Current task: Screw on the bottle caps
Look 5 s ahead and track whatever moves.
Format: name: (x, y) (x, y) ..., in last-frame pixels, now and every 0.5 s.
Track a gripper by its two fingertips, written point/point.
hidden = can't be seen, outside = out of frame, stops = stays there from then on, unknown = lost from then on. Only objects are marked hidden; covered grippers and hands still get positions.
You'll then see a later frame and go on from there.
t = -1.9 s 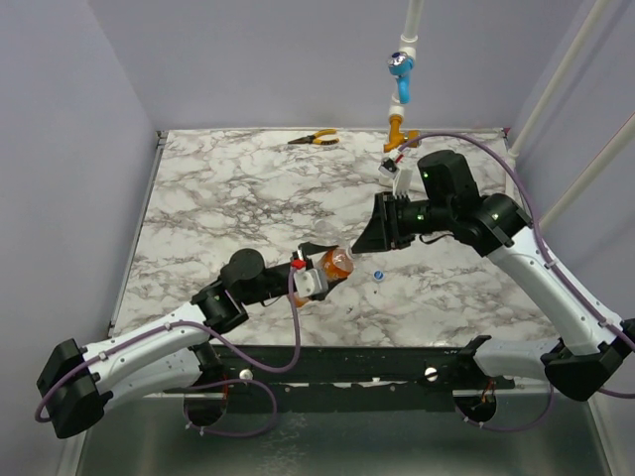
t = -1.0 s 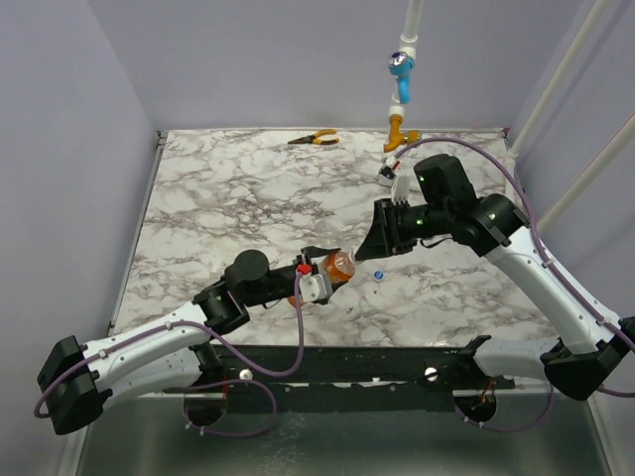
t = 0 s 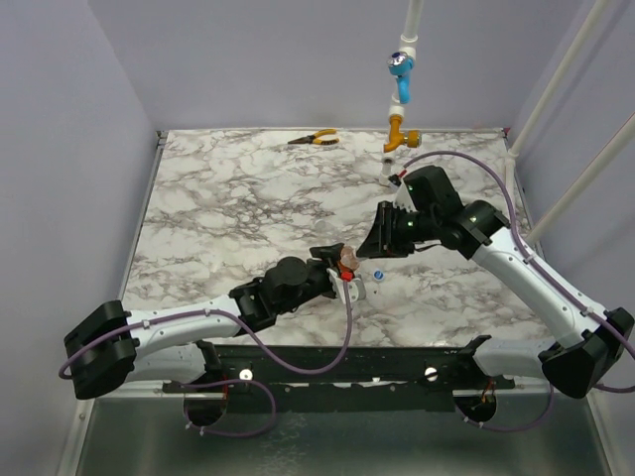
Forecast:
orange-labelled plastic bottle: (325, 272) (319, 260) (315, 250) (317, 249) (326, 251) (330, 256) (330, 262) (330, 270) (327, 281) stops
robot's left gripper: (346, 247)/(353, 269) (339, 240)/(348, 260) (333, 228)/(344, 245) (330, 223)/(344, 238) (340, 224)/(357, 240) (340, 225)/(358, 241) (336, 232)/(355, 248) (336, 241)/(354, 260) (337, 249)/(352, 270) stops
robot's right gripper: (359, 253)/(367, 255) (354, 245)/(361, 249) (350, 227)/(356, 234) (346, 213)/(354, 222) (341, 211)/(351, 221) (343, 203)/(358, 216) (347, 190)/(373, 208) (342, 204)/(372, 198) (336, 237)/(361, 219) (340, 248)/(361, 231) (342, 246)/(359, 232)

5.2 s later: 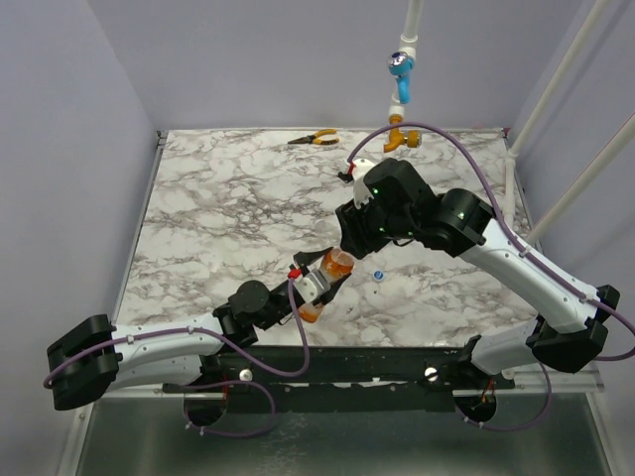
orange-labelled plastic bottle: (326, 282) (326, 282) (326, 281) (326, 280) (325, 280) (327, 275) (329, 268) (329, 257) (326, 241) (323, 232) (323, 230)
robot's left gripper: (337, 251)/(351, 272) (336, 250)/(351, 272) (335, 250)/(350, 272) (335, 249)/(350, 271) (335, 248)/(350, 270) (335, 248)/(350, 270) (335, 238)/(351, 257) (335, 227)/(352, 244) (331, 211)/(348, 224) (326, 204)/(343, 214) (327, 202)/(344, 212)
robot's right gripper: (343, 245)/(358, 233) (345, 243)/(355, 236) (347, 238)/(357, 234) (350, 235)/(358, 233) (349, 238)/(356, 236) (348, 239)/(354, 237) (350, 231)/(357, 231) (351, 218)/(358, 220) (346, 200)/(355, 204) (343, 192)/(351, 196) (338, 189)/(349, 194)

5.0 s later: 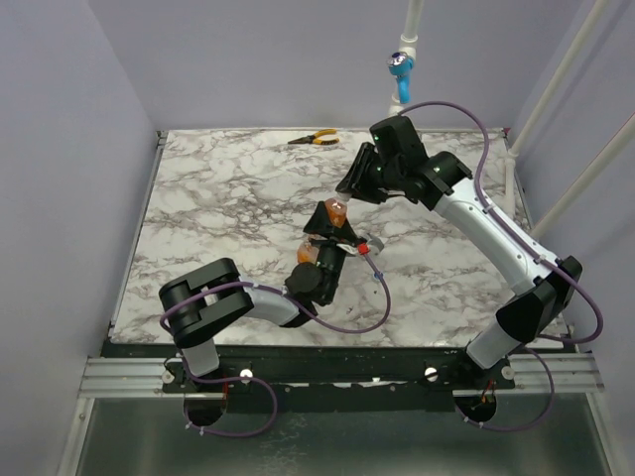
orange-labelled plastic bottle: (323, 230) (328, 229) (330, 227) (333, 229) (336, 231) (336, 244) (337, 257) (337, 261) (337, 262) (336, 261) (337, 255)
robot's left gripper: (327, 202)/(344, 212) (333, 200)/(351, 210) (333, 199)/(352, 209) (331, 200)/(351, 210) (335, 200)/(356, 214) (338, 214)/(357, 232) (344, 226)/(360, 247) (345, 228)/(361, 250) (345, 229)/(361, 250) (344, 228)/(360, 249) (343, 224)/(360, 244)
robot's right gripper: (338, 189)/(349, 194) (331, 185)/(355, 196) (333, 188)/(365, 202) (351, 188)/(385, 198) (363, 172)/(397, 173) (352, 189)/(379, 176) (349, 208)/(365, 192) (349, 221)/(362, 208) (349, 222)/(360, 211) (349, 221)/(357, 214) (348, 217)/(355, 213)

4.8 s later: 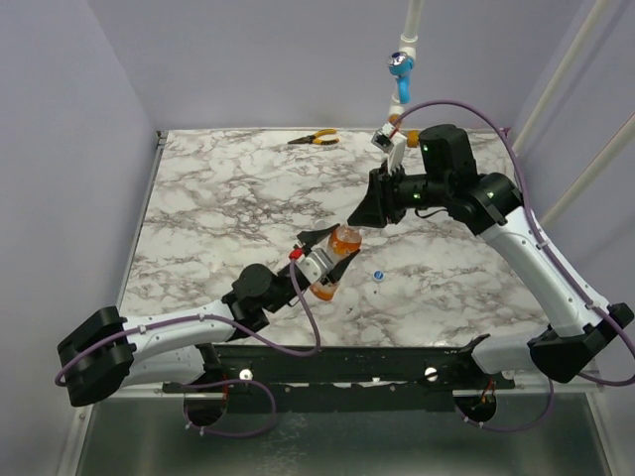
orange-labelled plastic bottle: (336, 261) (338, 245) (335, 225) (335, 219) (337, 226) (343, 240) (346, 254) (346, 267) (346, 274) (346, 273) (345, 269)
robot's left gripper: (343, 227)/(360, 248) (340, 216)/(358, 233) (335, 198)/(353, 212) (338, 193)/(357, 206) (335, 198)/(356, 212) (345, 212)/(363, 230) (347, 226)/(360, 248) (355, 241)/(363, 265) stops
robot's right gripper: (349, 220)/(355, 215) (346, 209)/(354, 208) (343, 191)/(352, 192) (326, 191)/(357, 194) (331, 180)/(367, 185) (337, 192)/(369, 185) (344, 220)/(367, 205) (349, 233)/(366, 219) (348, 238)/(361, 228) stops

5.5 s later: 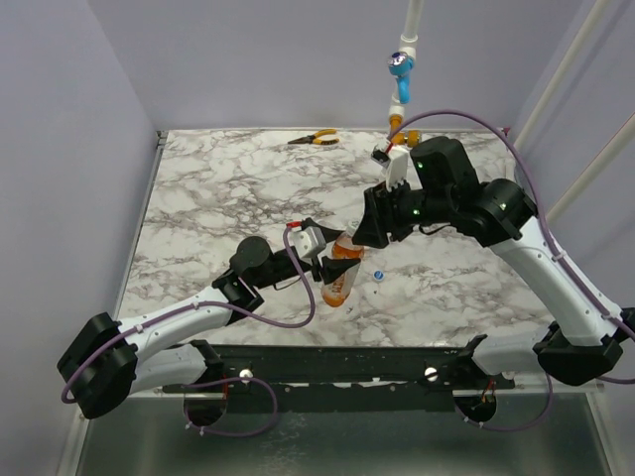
robot's left gripper: (351, 236)/(360, 258) (351, 236)/(360, 258) (351, 236)/(360, 258) (347, 230)/(358, 252) (347, 230)/(357, 252) (347, 230)/(357, 251) (344, 224)/(355, 244) stops
robot's right gripper: (353, 239)/(368, 229) (339, 225)/(364, 215) (329, 226)/(352, 217) (343, 233)/(365, 223) (331, 224)/(356, 216) (322, 225)/(345, 217) (336, 232)/(359, 223) (329, 222)/(355, 216) (319, 214)/(344, 208) (330, 220)/(354, 212) (343, 224)/(368, 217)

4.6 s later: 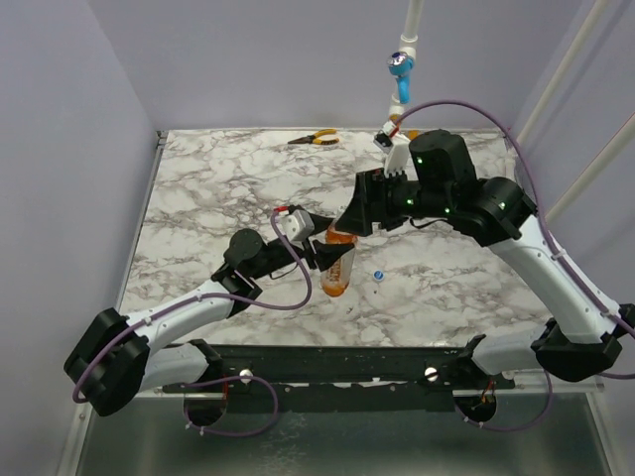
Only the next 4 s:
orange-labelled plastic bottle: (338, 255) (338, 261) (340, 265) (340, 264) (340, 265) (341, 271) (340, 270) (341, 269) (340, 265)
robot's left gripper: (343, 222)/(354, 242) (346, 229)/(355, 250) (348, 232)/(356, 253) (346, 228)/(355, 248) (348, 234)/(356, 255) (352, 241)/(358, 264) (351, 239)/(358, 263) (351, 239)/(359, 262) (346, 229)/(358, 250)
robot's right gripper: (337, 225)/(360, 217) (336, 223)/(361, 216) (325, 223)/(349, 215) (339, 227)/(362, 218) (339, 228)/(364, 220) (339, 229)/(358, 222) (343, 233)/(359, 227) (347, 232)/(359, 228) (349, 224)/(359, 223)

